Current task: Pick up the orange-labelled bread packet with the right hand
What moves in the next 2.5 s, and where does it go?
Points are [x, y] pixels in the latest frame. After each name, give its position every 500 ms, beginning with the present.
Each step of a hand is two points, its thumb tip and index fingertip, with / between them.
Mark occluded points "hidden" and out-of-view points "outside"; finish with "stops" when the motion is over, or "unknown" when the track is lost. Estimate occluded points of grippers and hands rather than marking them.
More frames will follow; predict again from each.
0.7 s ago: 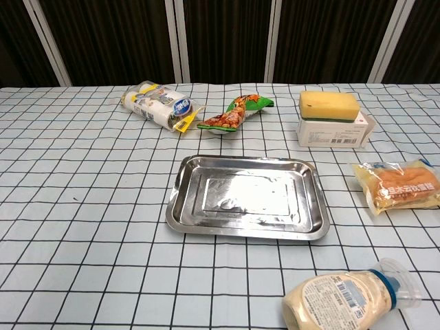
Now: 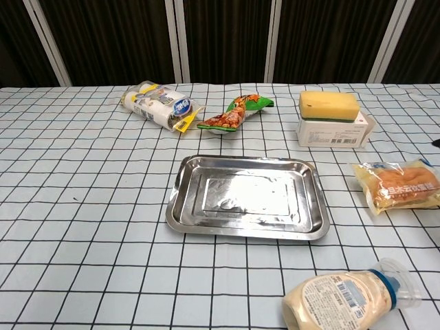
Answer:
orange-labelled bread packet: [401, 186] [401, 186] [399, 186] [368, 175] [277, 167] [261, 178]
right robot hand: [439, 223]/[432, 144] [429, 219]/[389, 150] [401, 198]/[385, 164] [368, 184]/[349, 148] [279, 175]/[259, 139] [281, 181]/[251, 128]

